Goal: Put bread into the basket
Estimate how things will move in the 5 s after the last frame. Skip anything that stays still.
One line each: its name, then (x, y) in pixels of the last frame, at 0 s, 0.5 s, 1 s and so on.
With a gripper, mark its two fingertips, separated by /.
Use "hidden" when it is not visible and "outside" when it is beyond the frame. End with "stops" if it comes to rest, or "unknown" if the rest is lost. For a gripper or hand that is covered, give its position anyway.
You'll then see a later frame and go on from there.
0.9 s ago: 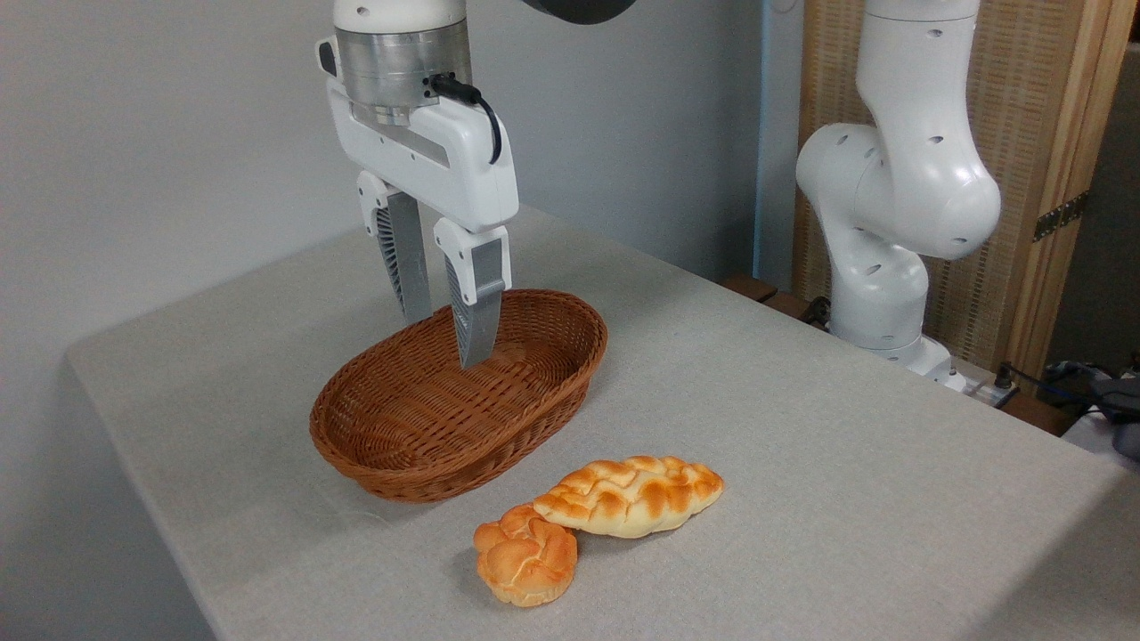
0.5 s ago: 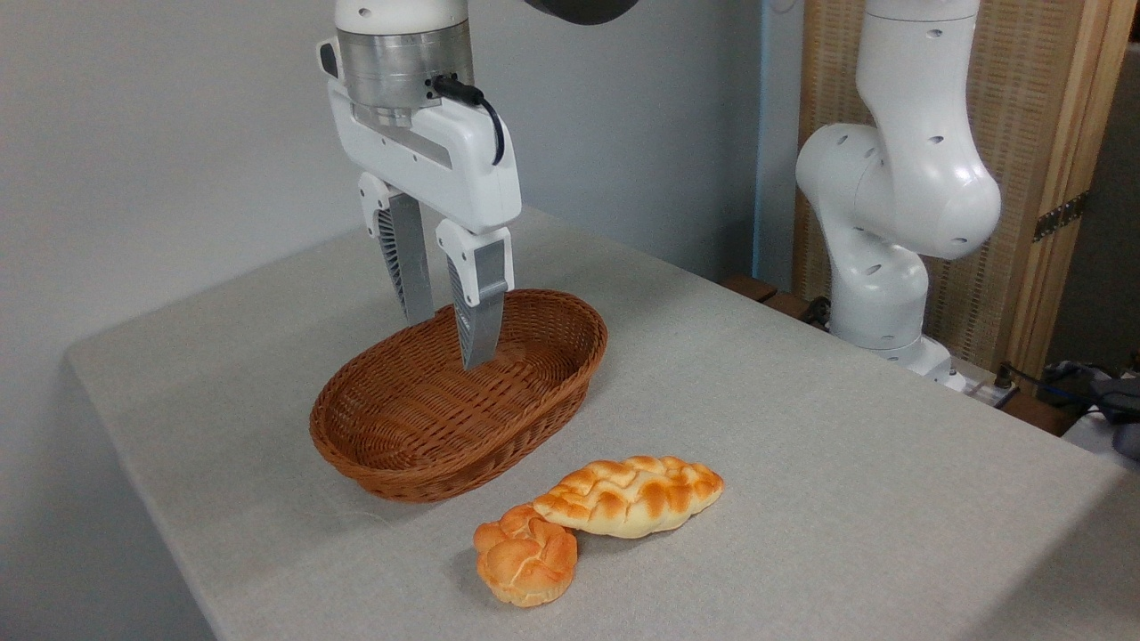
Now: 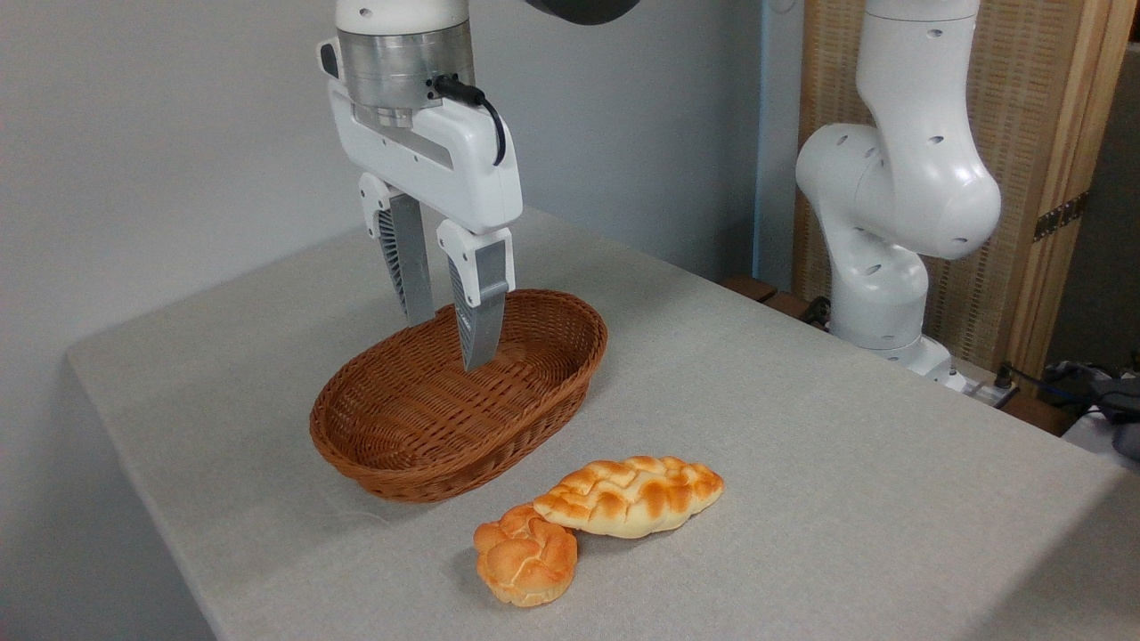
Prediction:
long braided bread: (631, 495) (631, 495) (631, 495) (631, 495) (631, 495) (631, 495) (629, 493) (619, 485) (580, 453) (502, 387) (465, 363)
robot gripper: (422, 324)/(477, 367) (459, 348)/(517, 392) (496, 372)/(557, 418) (533, 395)/(597, 443) (554, 430)/(606, 477) (576, 465)/(615, 511) (592, 492)/(620, 535) (587, 485)/(610, 520) (554, 448)/(573, 478) (479, 381)/(499, 411) (442, 360)/(463, 386)

